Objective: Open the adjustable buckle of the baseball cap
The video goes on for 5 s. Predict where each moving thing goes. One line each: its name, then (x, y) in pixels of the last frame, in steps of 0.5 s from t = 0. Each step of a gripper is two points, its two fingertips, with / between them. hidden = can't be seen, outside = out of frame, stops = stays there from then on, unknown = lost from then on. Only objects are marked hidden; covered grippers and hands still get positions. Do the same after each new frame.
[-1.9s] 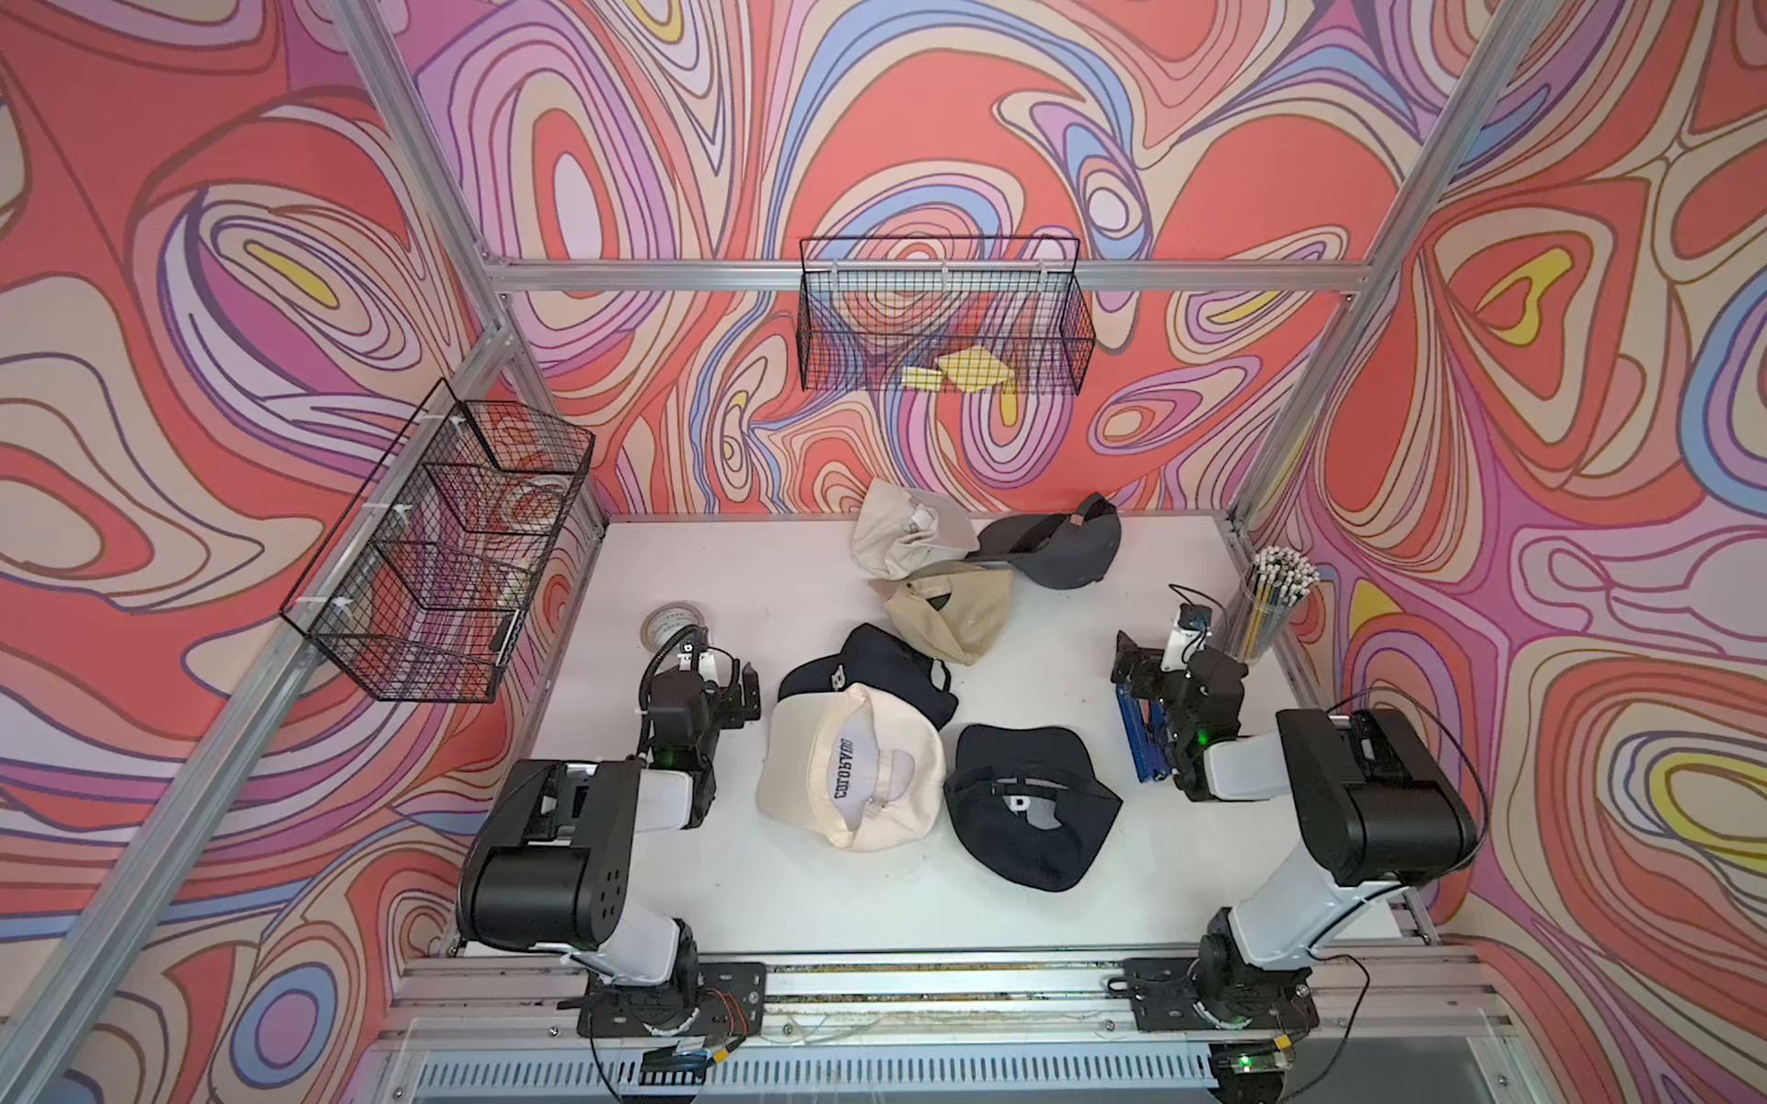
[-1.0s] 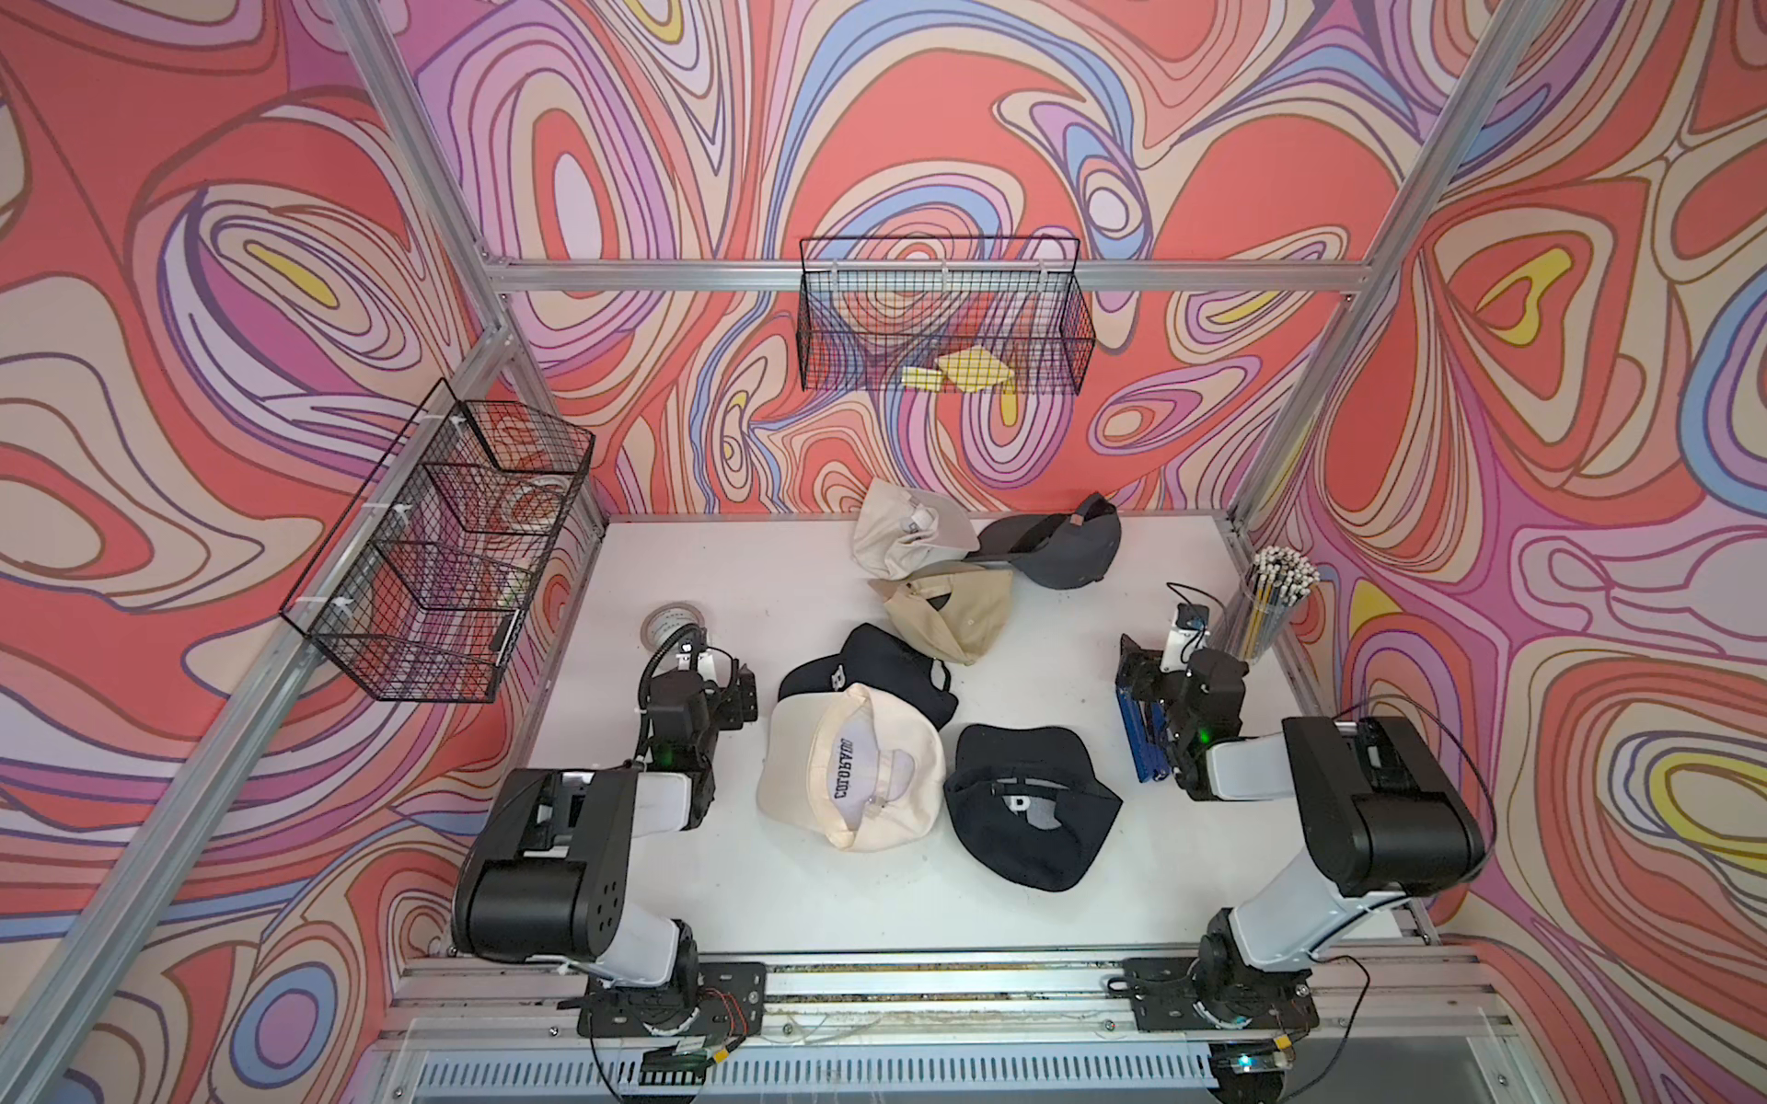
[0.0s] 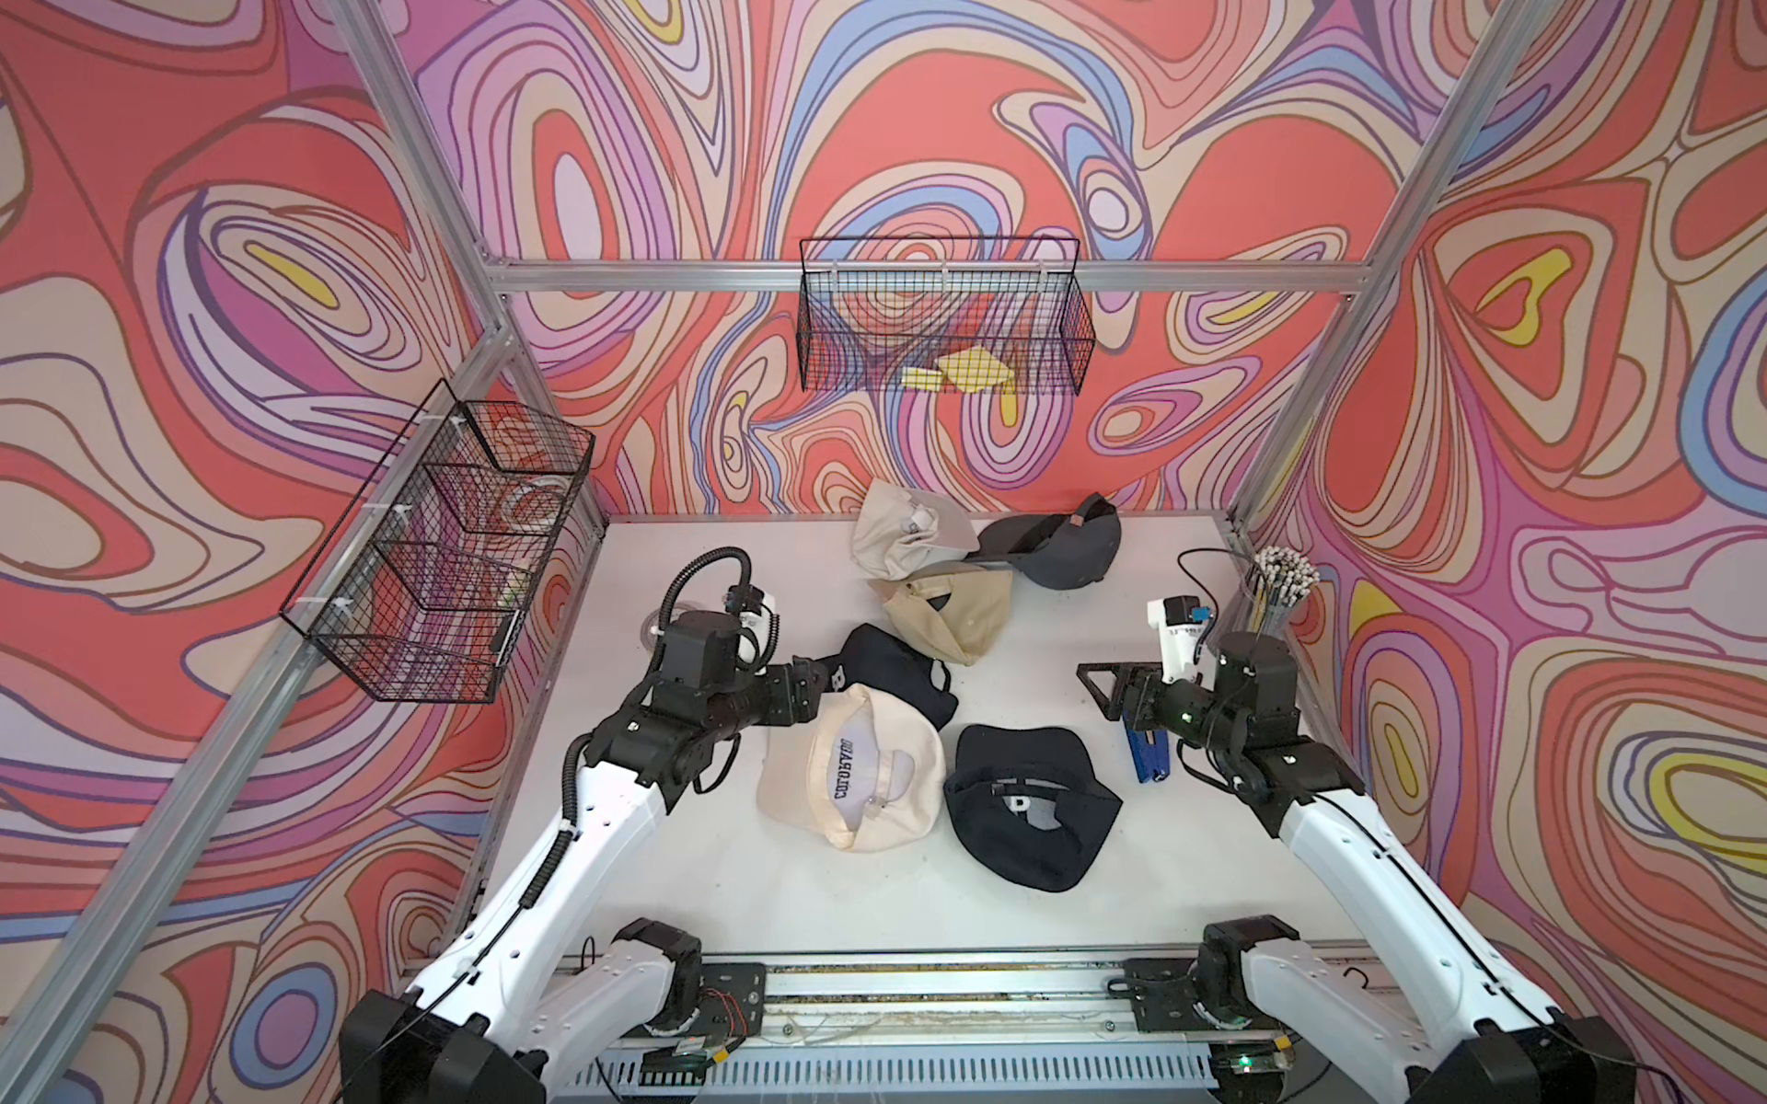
cream cap with lettering: (850, 767) (850, 767) (850, 767) (850, 767) (861, 739) (886, 661) (897, 610) (903, 580) (922, 577) (920, 580) (925, 596)
robot's left gripper: (772, 672)/(825, 673) (812, 656)/(850, 697) (834, 657)/(850, 713) (843, 666)/(853, 710) (850, 685)/(850, 687) (845, 617)/(847, 620) (828, 600)/(831, 601) (832, 584)/(835, 584) (844, 587)/(847, 587) (826, 582)/(870, 594) (809, 562)/(855, 594)
robot's right gripper: (1079, 669)/(1114, 669) (1071, 687)/(1102, 685) (1066, 688)/(1095, 684) (1065, 689)/(1091, 685) (1063, 690)/(1088, 685) (1060, 683)/(1083, 679) (1044, 636)/(1060, 633) (971, 638)/(985, 633) (959, 622)/(968, 616) (962, 615)/(963, 614) (979, 629)/(981, 627)

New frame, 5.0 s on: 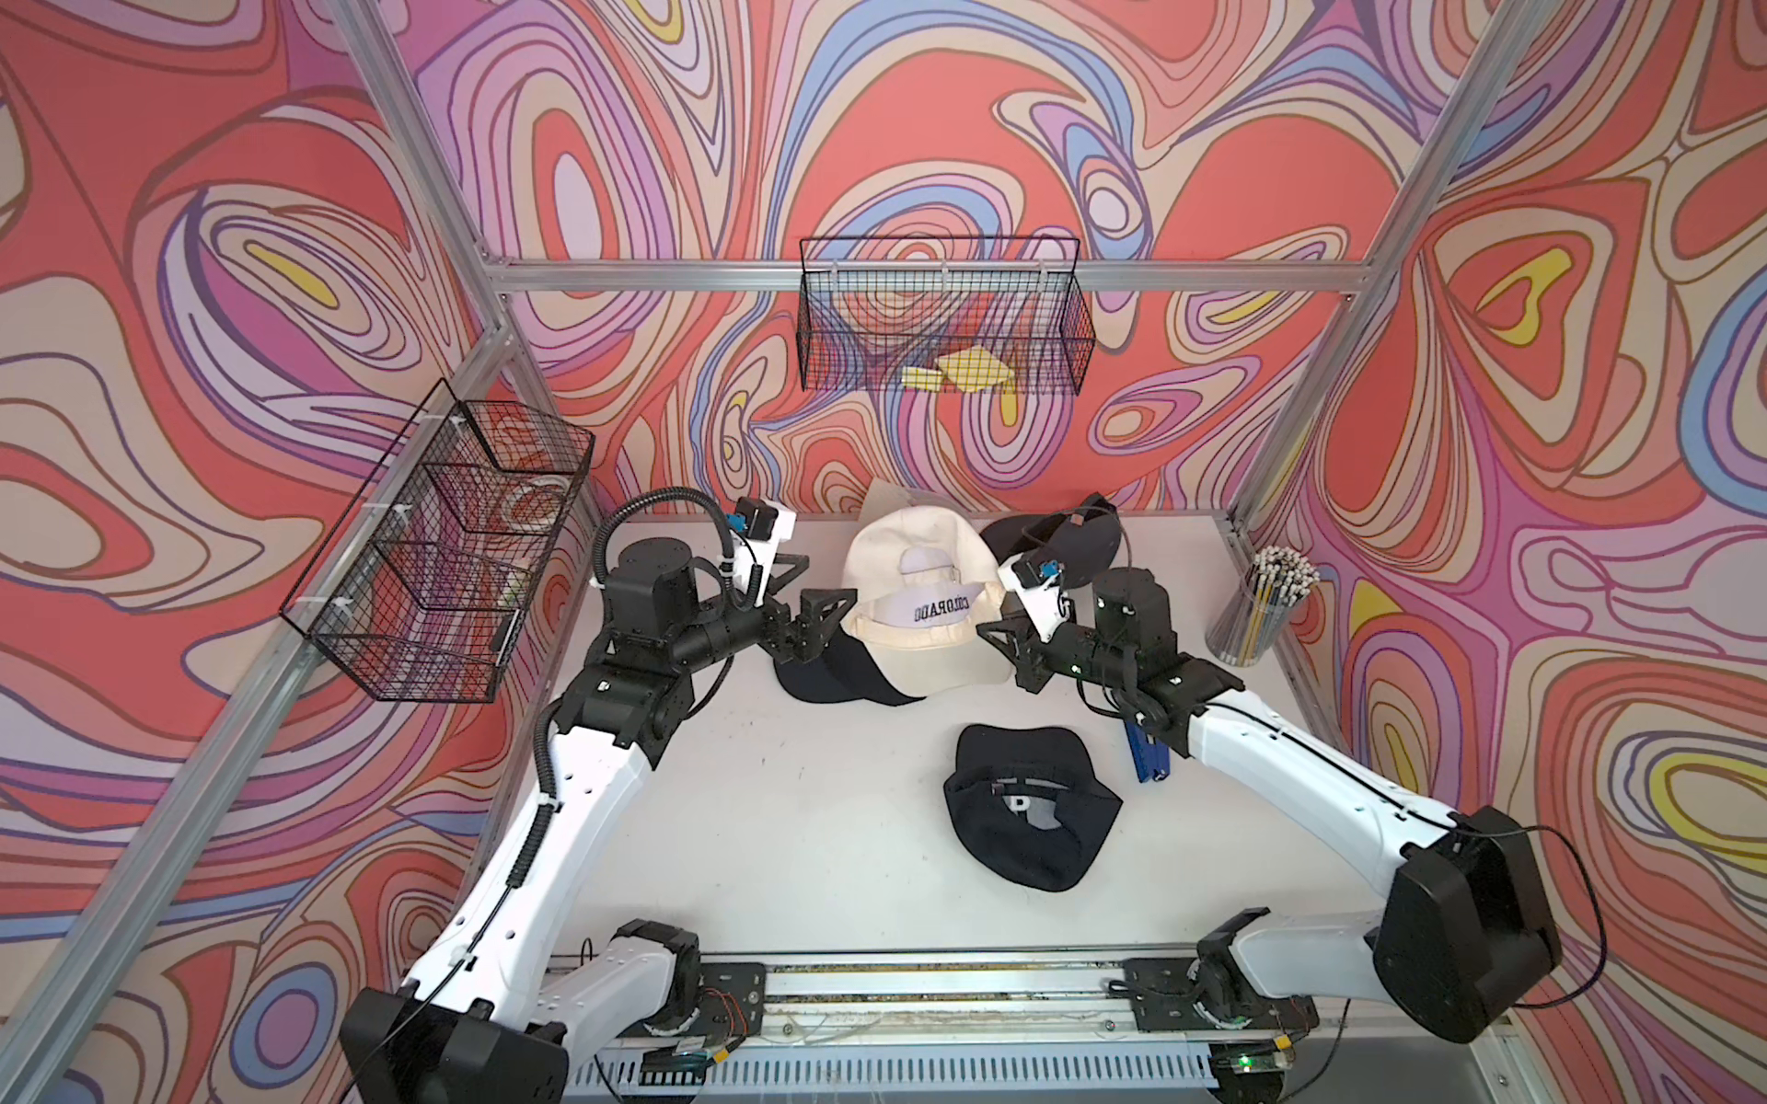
cream cap with lettering: (925, 596) (922, 632) (931, 651) (933, 657) (928, 666) (922, 676) (917, 671) (903, 624) (911, 642) (922, 655) (929, 657)
robot's left gripper: (809, 562)/(855, 594) (835, 589)/(874, 633) (862, 605)/(896, 664) (898, 597)/(919, 664) (918, 593)/(932, 657) (925, 609)/(934, 654) (927, 609)/(928, 612) (904, 554)/(906, 556) (902, 579)/(904, 580) (918, 590)/(920, 590) (926, 599)/(928, 599)
robot's right gripper: (979, 629)/(981, 627) (985, 652)/(986, 649) (990, 663)/(991, 660) (993, 662)/(994, 659) (993, 665)/(993, 662) (991, 667)/(992, 663) (983, 669)/(990, 639) (988, 637)/(1003, 613) (945, 647)/(952, 638) (925, 630)/(939, 620) (934, 595)/(957, 584)

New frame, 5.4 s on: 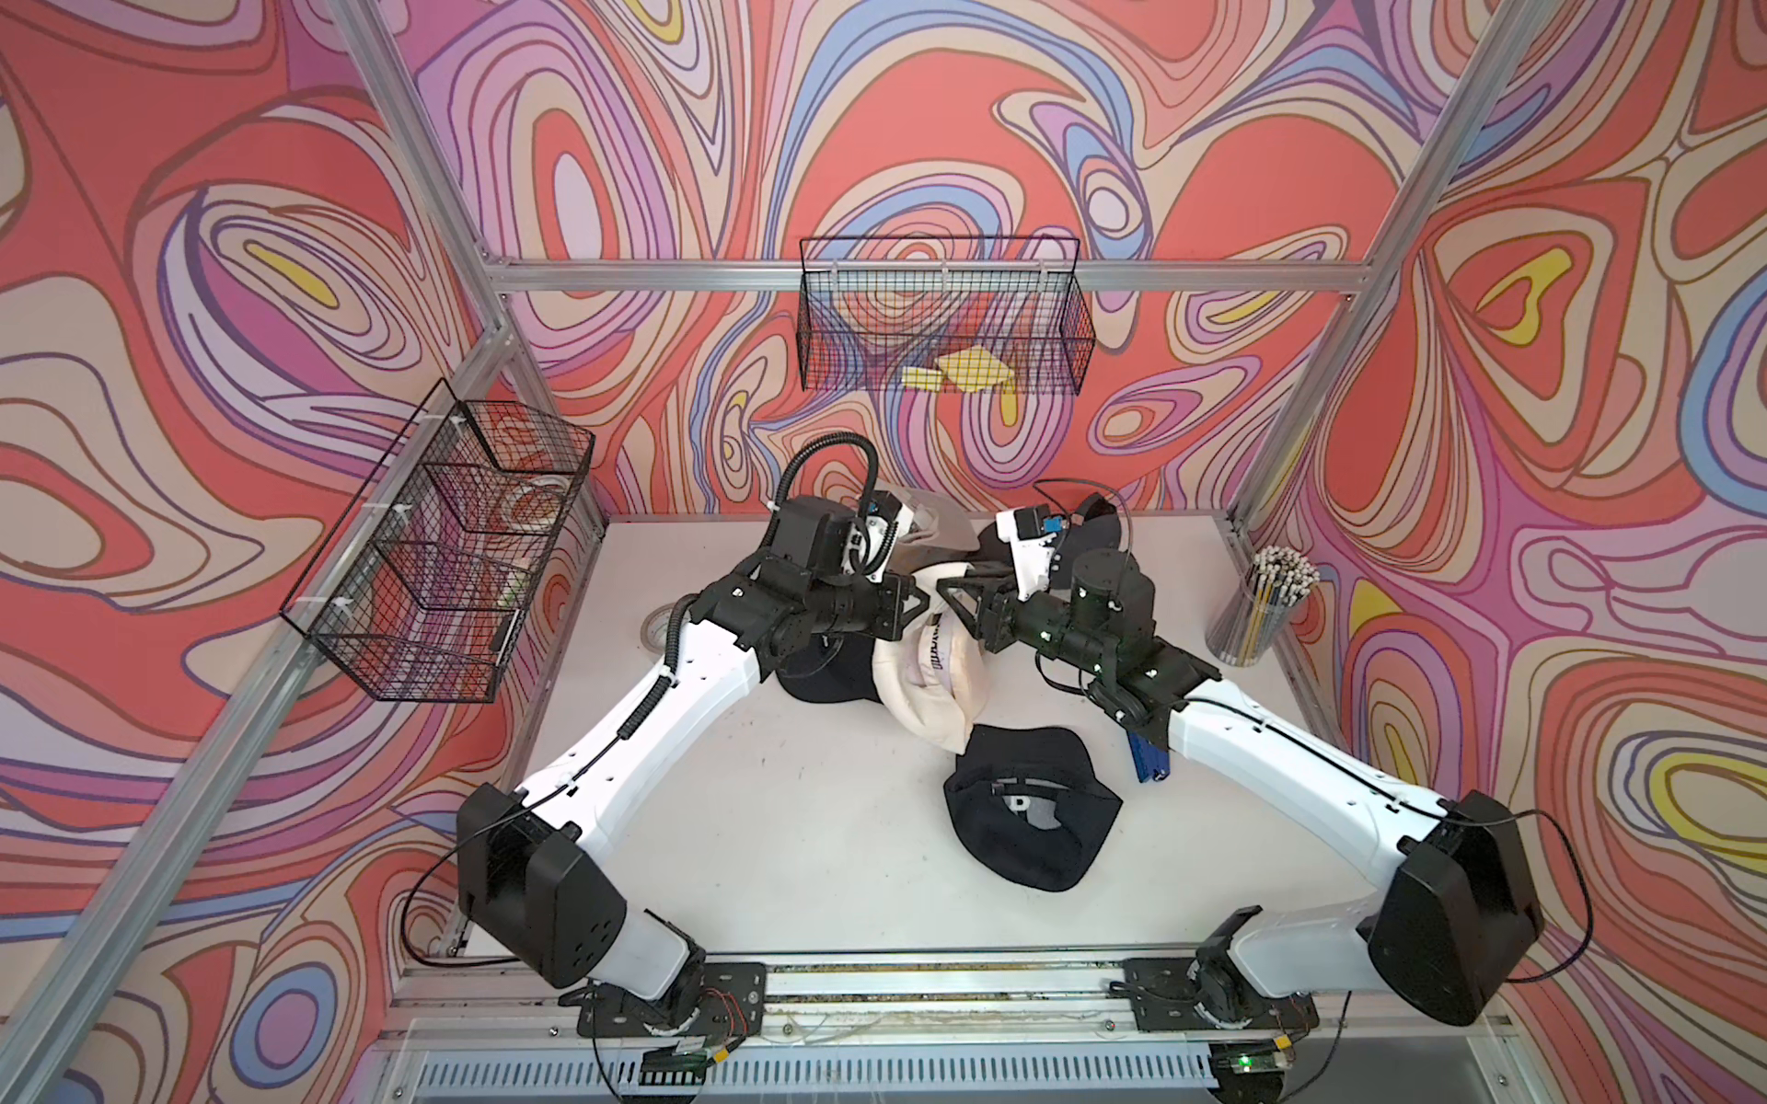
cream cap with lettering: (931, 654) (928, 652) (926, 650) (913, 646) (897, 643) (898, 643) (908, 643) (917, 641) (926, 638) stops
robot's left gripper: (927, 601)/(929, 602) (926, 603)/(928, 603) (921, 598)/(923, 598) (914, 596)/(916, 596) (884, 589)/(886, 589) (884, 588)/(886, 588) (900, 590)/(901, 590) (910, 584)/(911, 584) (917, 580)/(918, 579) stops
robot's right gripper: (939, 584)/(955, 577) (933, 596)/(945, 591) (941, 594)/(950, 591) (945, 597)/(947, 597) (946, 606)/(951, 604) (926, 639)/(943, 629) (919, 661)/(933, 648) (930, 649)/(943, 637) (940, 638)/(947, 631) stops

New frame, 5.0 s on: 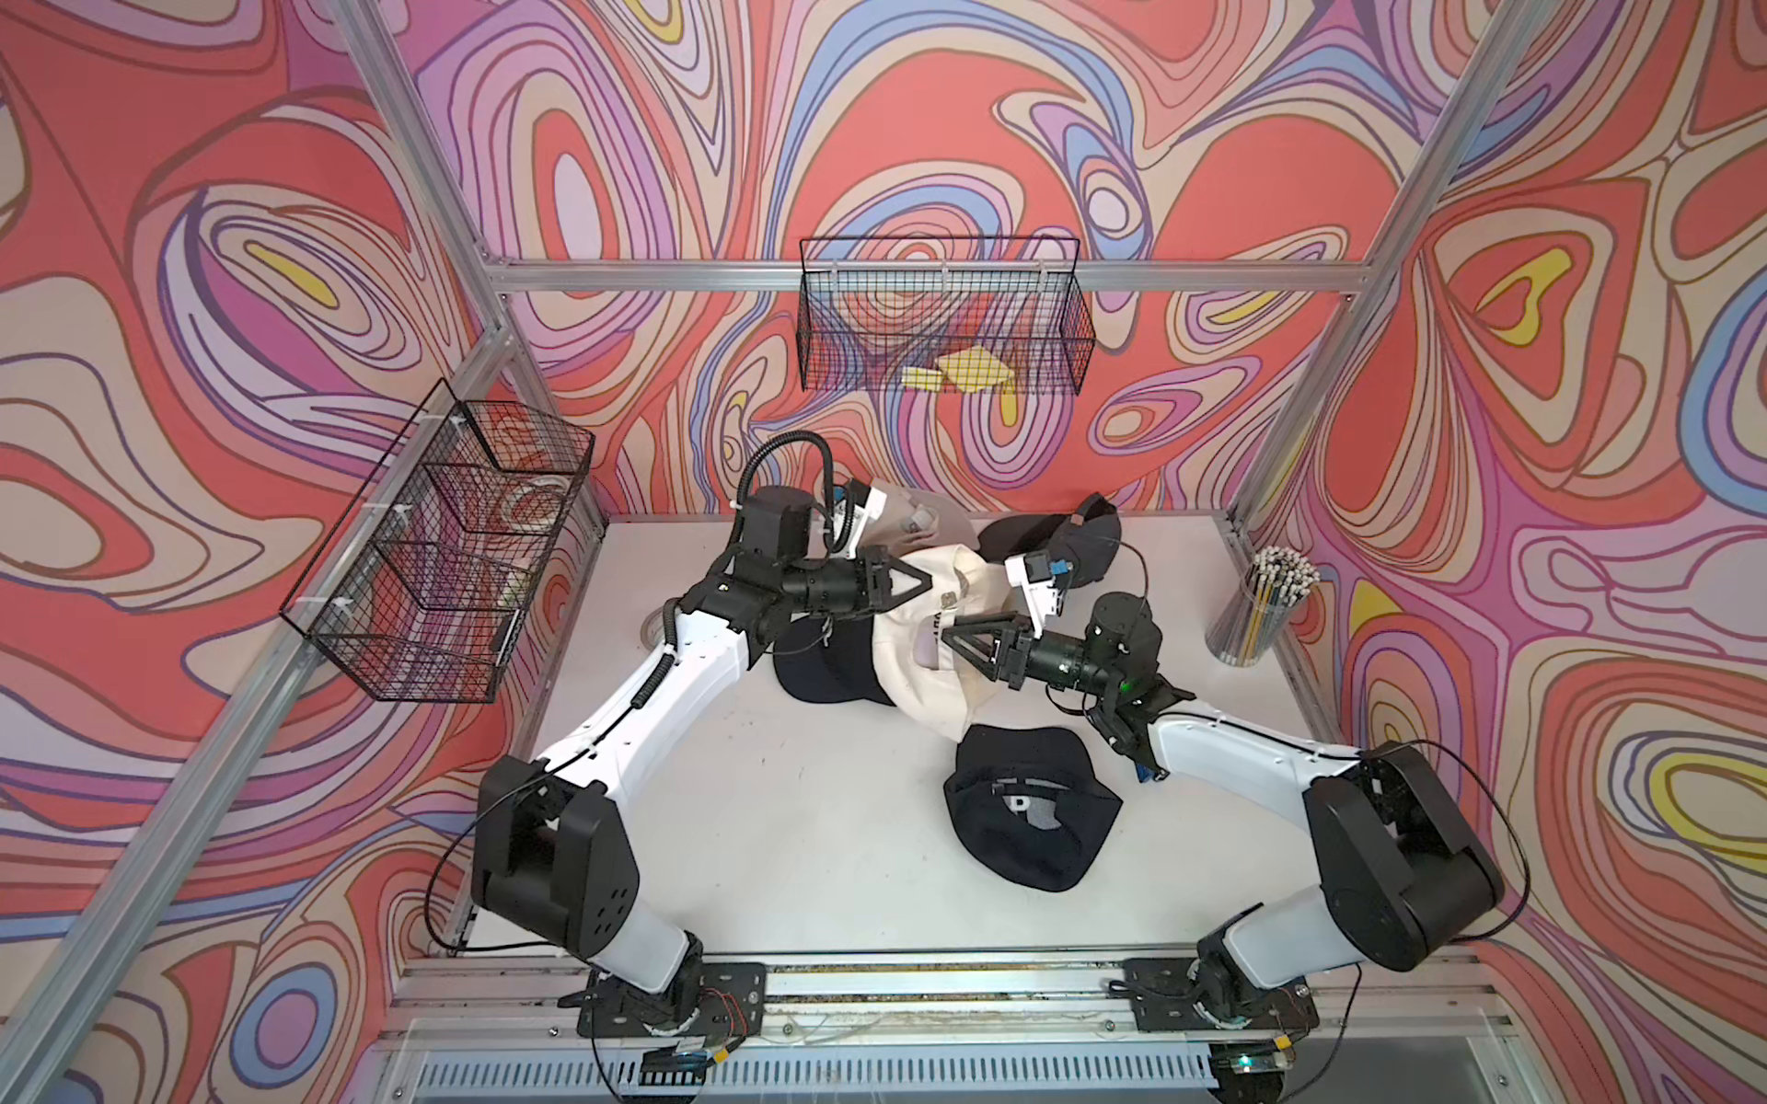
cream cap with lettering: (936, 638) (939, 639) (932, 643) (919, 654) (911, 667) (910, 676) stops
robot's left gripper: (930, 582)/(931, 582) (934, 583)/(935, 583) (934, 583)/(936, 582) (907, 581)/(928, 583) (883, 581)/(903, 598) (888, 590)/(904, 626) (903, 616)/(914, 655) (911, 620)/(920, 661) (917, 633)/(922, 663) (923, 651)/(924, 656) (928, 624)/(929, 626)
robot's right gripper: (944, 633)/(952, 625) (946, 626)/(950, 620) (950, 622)/(950, 621) (938, 615)/(938, 614) (935, 627)/(936, 626) (934, 641)/(934, 640) (932, 648)/(932, 648) stops

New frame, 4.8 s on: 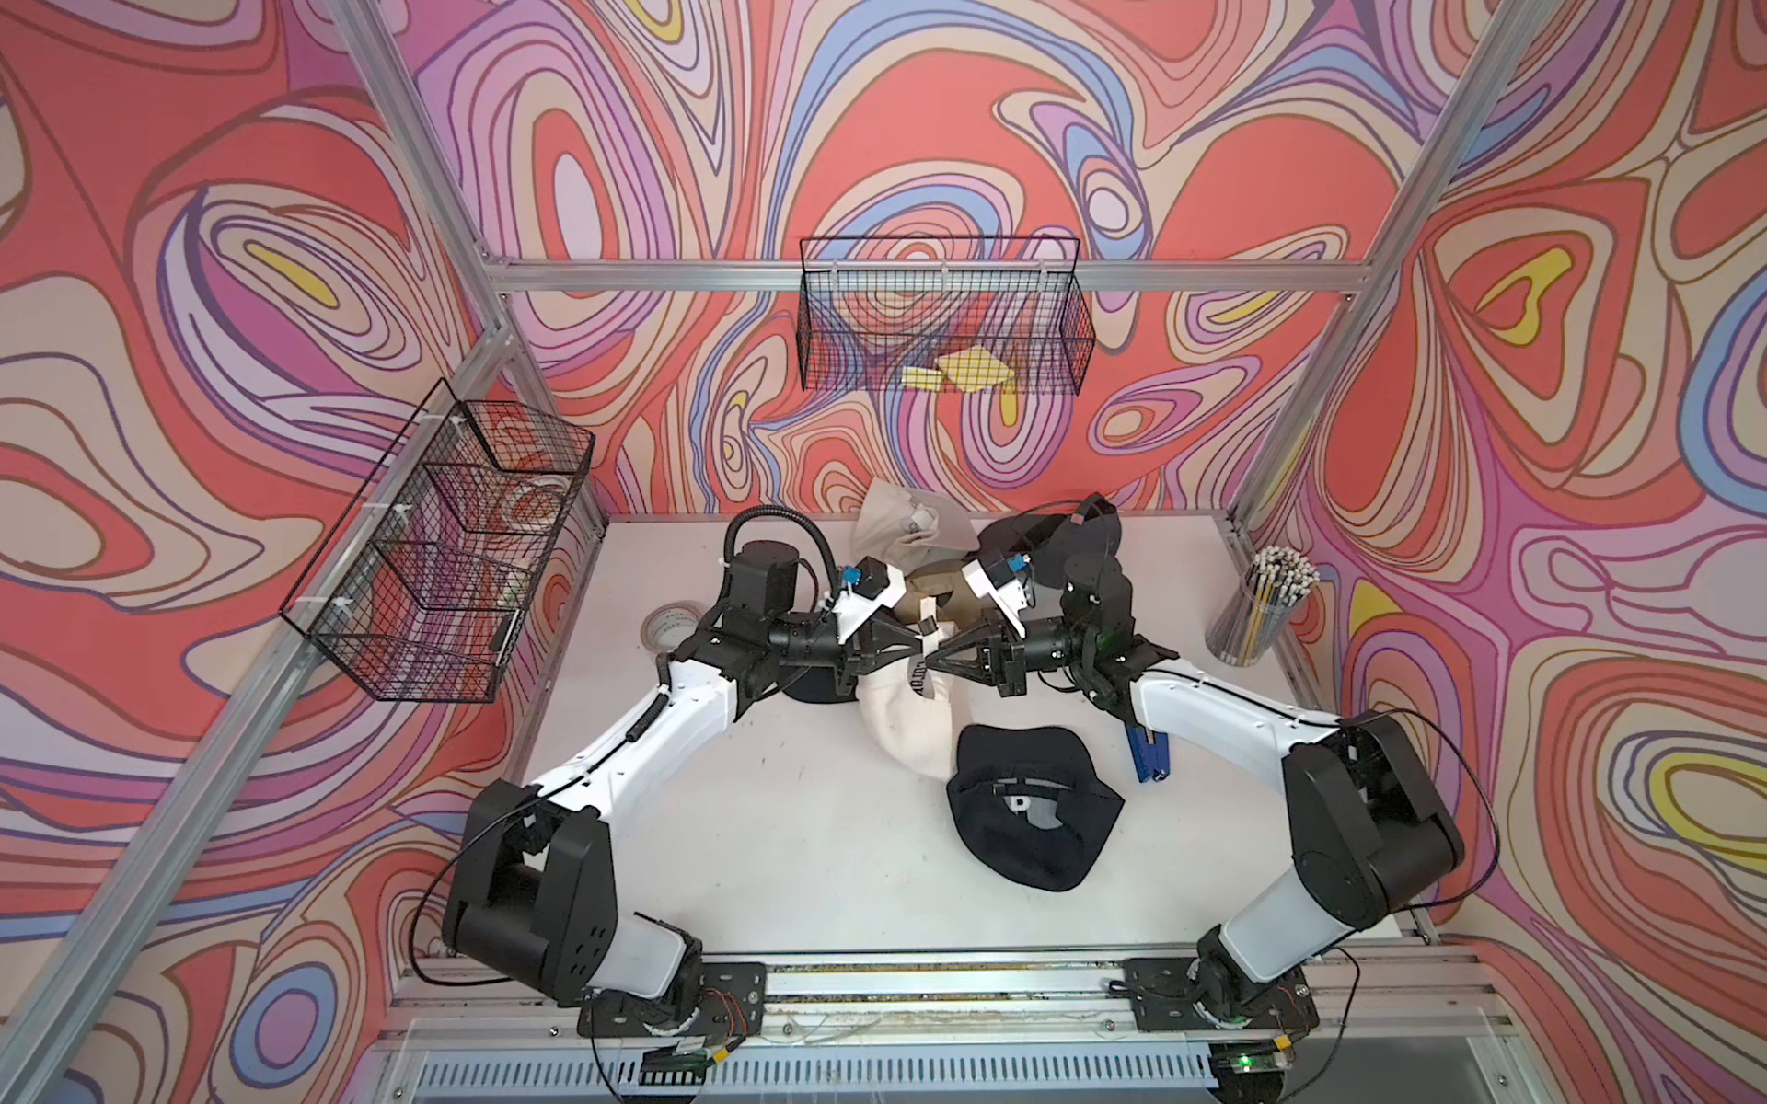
cream cap with lettering: (908, 696) (886, 668) (879, 631) (812, 575) (795, 541) (756, 510) (743, 522) (745, 540) stops
robot's left gripper: (926, 642)/(927, 645) (908, 581)/(909, 583) (892, 555)/(893, 555) (810, 476)/(812, 476) (794, 455)/(796, 455) (738, 413)/(741, 413) (736, 454)/(756, 451) (729, 497)/(757, 490) (785, 595)/(830, 591) (822, 627)/(869, 632) (829, 618)/(882, 631)
robot's right gripper: (926, 661)/(926, 660) (926, 659)/(926, 658) (940, 671)/(958, 637) (964, 671)/(1001, 644) (976, 678)/(1016, 646) (971, 688)/(1009, 656) (967, 691)/(1004, 659) (971, 676)/(1013, 651) stops

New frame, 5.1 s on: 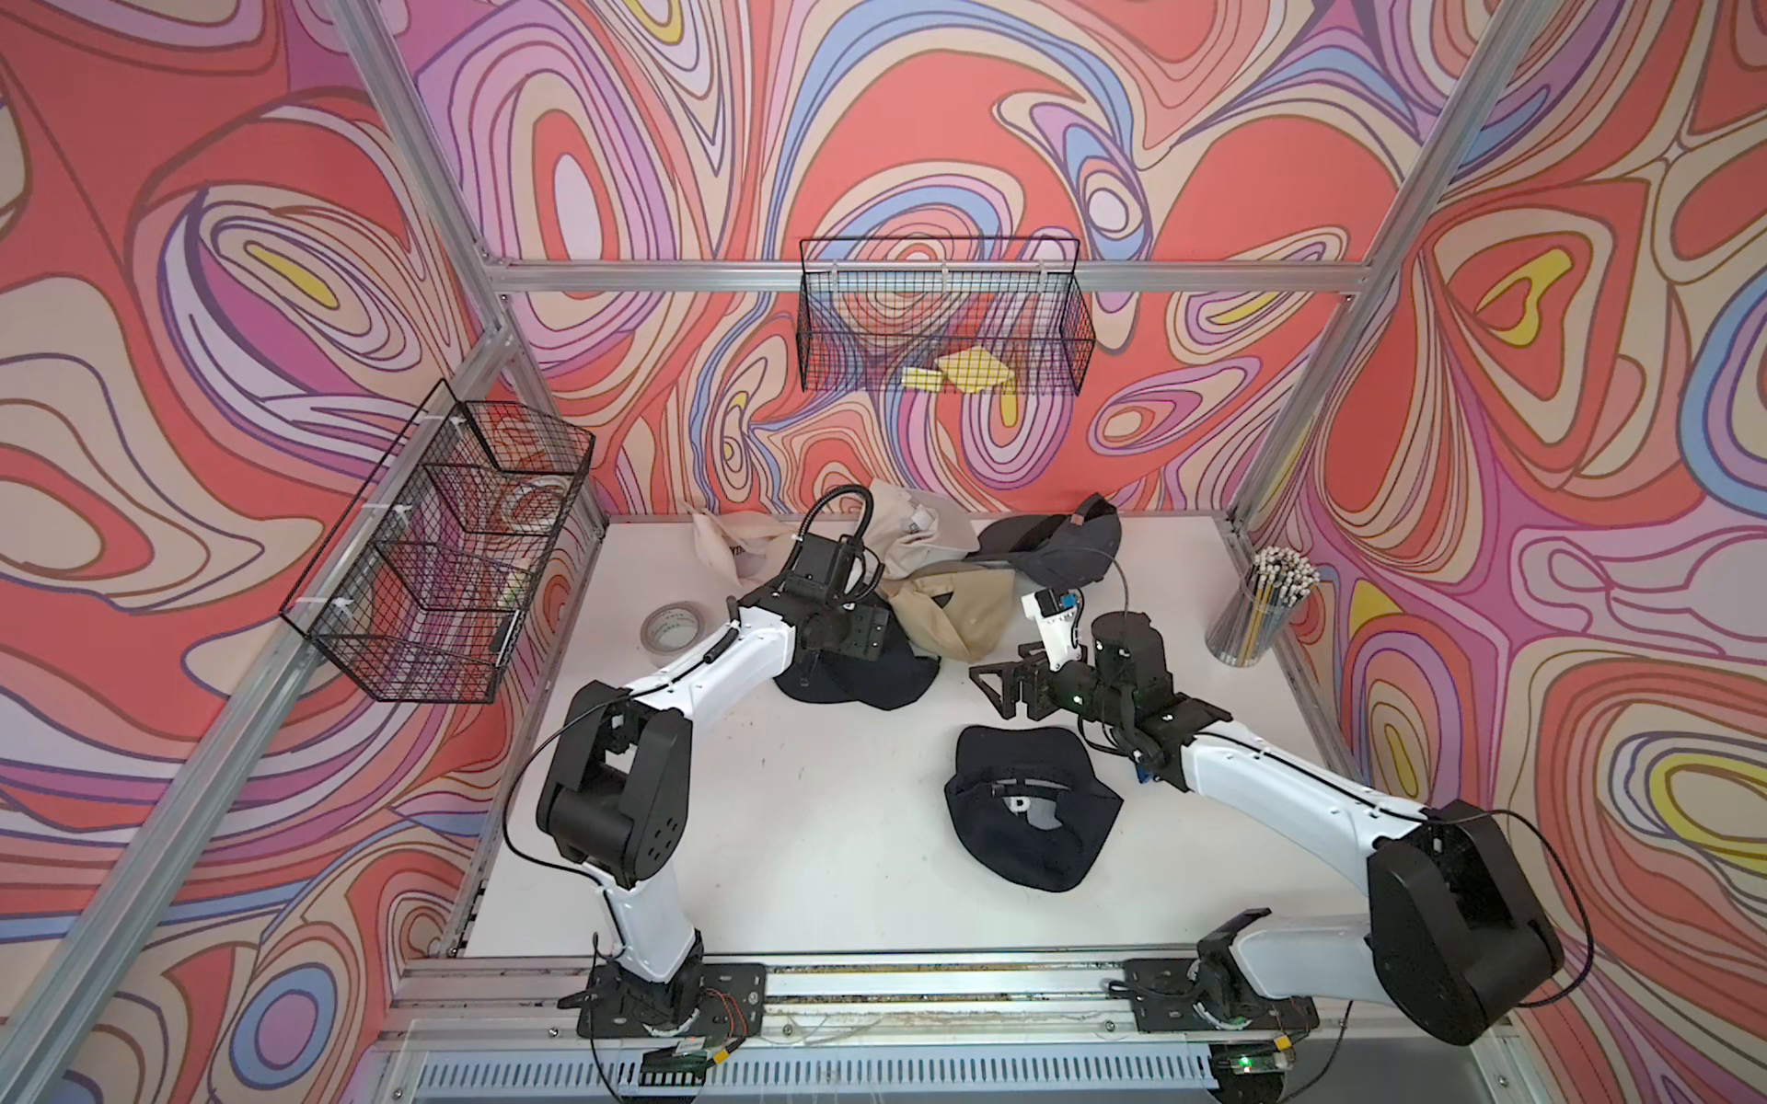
plain navy cap: (856, 651) (856, 654) (856, 656) (846, 630) (851, 606) (894, 594) (953, 582) (972, 596) stops
robot's left gripper: (826, 617)/(879, 630) (836, 622)/(874, 633) (851, 632)/(856, 633) (847, 622)/(848, 622) (823, 580)/(825, 580) (877, 575)/(879, 576) (904, 572)/(906, 574) (919, 581)/(920, 582) (923, 578)/(924, 579) (927, 583)/(928, 584) (913, 568)/(914, 569)
robot's right gripper: (971, 671)/(1017, 651) (971, 670)/(1017, 649) (973, 670)/(1019, 648) (973, 672)/(1018, 649) (967, 672)/(1003, 649) (984, 655)/(1004, 654) (1034, 630)/(1038, 642) (1029, 635)/(1033, 635) (1022, 634)/(1033, 623) (1012, 631)/(1014, 625) (1005, 625)/(1005, 624)

